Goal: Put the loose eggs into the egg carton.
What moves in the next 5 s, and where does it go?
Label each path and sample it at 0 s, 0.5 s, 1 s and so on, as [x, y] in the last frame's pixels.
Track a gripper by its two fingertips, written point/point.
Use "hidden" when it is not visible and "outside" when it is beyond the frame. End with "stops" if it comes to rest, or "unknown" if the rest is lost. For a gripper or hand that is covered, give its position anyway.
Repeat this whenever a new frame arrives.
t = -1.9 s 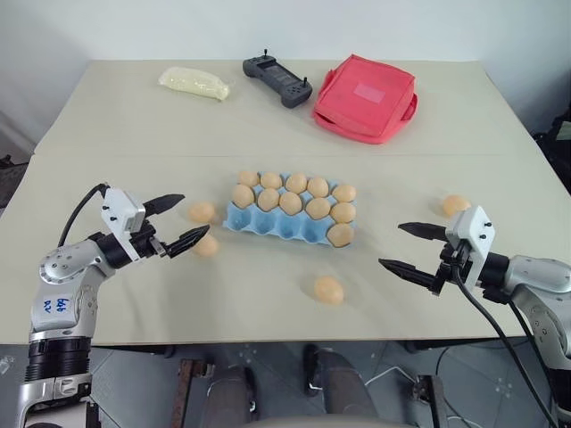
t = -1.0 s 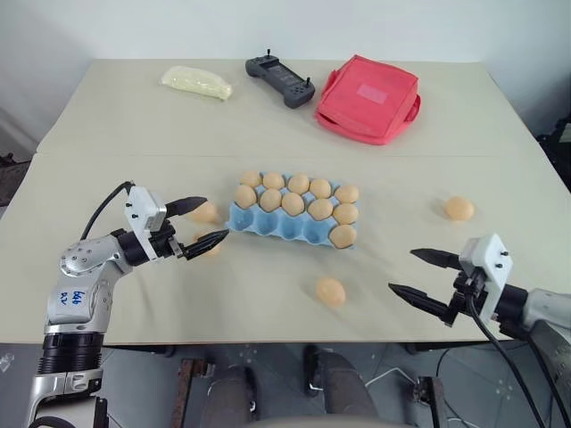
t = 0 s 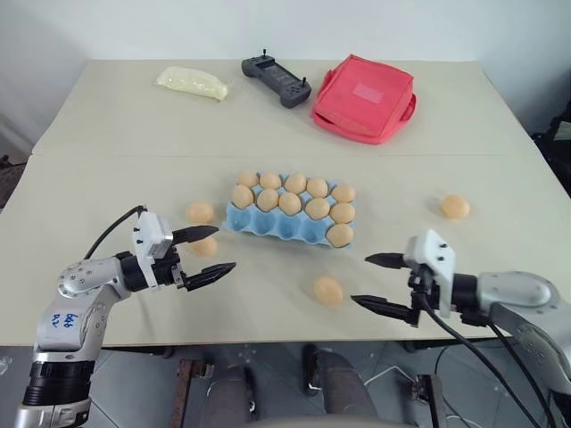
brown egg: [328, 290] [328, 290] [328, 281] [325, 237] [314, 220] [314, 224] [315, 226] [314, 226] [314, 226] [314, 226] [309, 226]
brown egg: [455, 207] [455, 207] [455, 207] [455, 207] [455, 207] [455, 207] [455, 207] [455, 207] [455, 207] [455, 207] [429, 185]
left gripper: [219, 229]/[236, 264] [206, 237]/[225, 272] [197, 240]/[217, 274] [198, 231]/[219, 265] [200, 225]/[221, 259] [204, 223]/[225, 257] [209, 222]/[229, 255] [213, 218]/[231, 253] [211, 220]/[229, 253] [204, 226]/[226, 259] [202, 223]/[224, 255]
right gripper: [364, 259]/[351, 297] [326, 264]/[321, 304] [319, 262]/[314, 299] [323, 222]/[311, 250] [310, 206]/[300, 231] [319, 199]/[305, 231] [390, 205]/[366, 236] [464, 216]/[430, 237] [480, 188]/[442, 198] [459, 187]/[424, 199] [428, 171]/[401, 181]

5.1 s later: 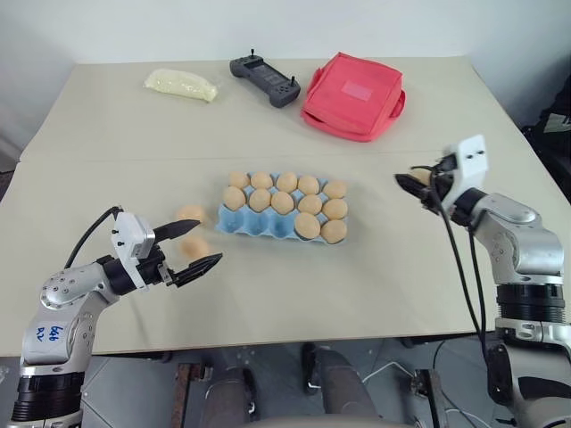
brown egg: [422, 179] [309, 198] [282, 213] [282, 222] [282, 225] [282, 225] [282, 225] [284, 224] stops
brown egg: [195, 249] [195, 249] [195, 249] [195, 249] [195, 249] [195, 249] [195, 249] [199, 238] [211, 215] [249, 204] [262, 222]
left gripper: [201, 222]/[223, 254] [198, 218]/[221, 250] [183, 215]/[210, 246] [159, 204]/[192, 231] [141, 207]/[180, 224] [155, 220]/[194, 231] [169, 233]/[208, 238] [185, 228]/[222, 233] [196, 207]/[232, 215] [237, 189]/[270, 204] [226, 194]/[259, 215]
right gripper: [419, 167]/[395, 176] [293, 186]/[282, 200] [270, 195]/[258, 213] [284, 175]/[267, 206] [306, 170]/[291, 208] [315, 183]/[307, 224] [324, 197]/[323, 239] [327, 201]/[328, 244] [331, 201]/[329, 244] [342, 204]/[336, 246] [345, 203]/[338, 245]

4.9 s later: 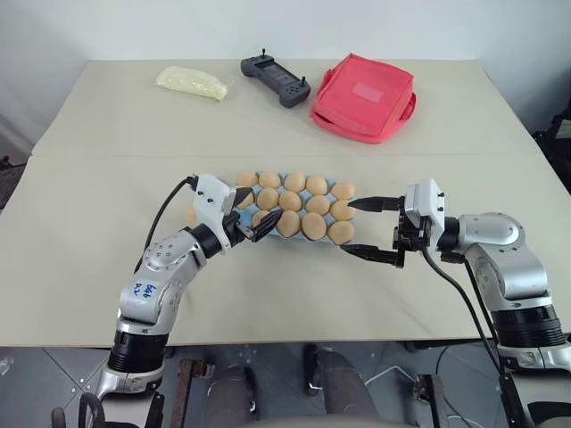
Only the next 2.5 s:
brown egg: [199, 213] [199, 213] [199, 213] [199, 213] [198, 212] [218, 204]
left gripper: [252, 188]/[283, 210] [157, 211]/[194, 230] [171, 203]/[205, 221] [186, 194]/[215, 212] [191, 199]/[217, 211] [213, 193]/[240, 208]
right gripper: [347, 204]/[340, 247] [341, 199]/[334, 241] [338, 199]/[332, 242] [335, 200]/[330, 243] [338, 202]/[332, 245] [340, 202]/[333, 245]

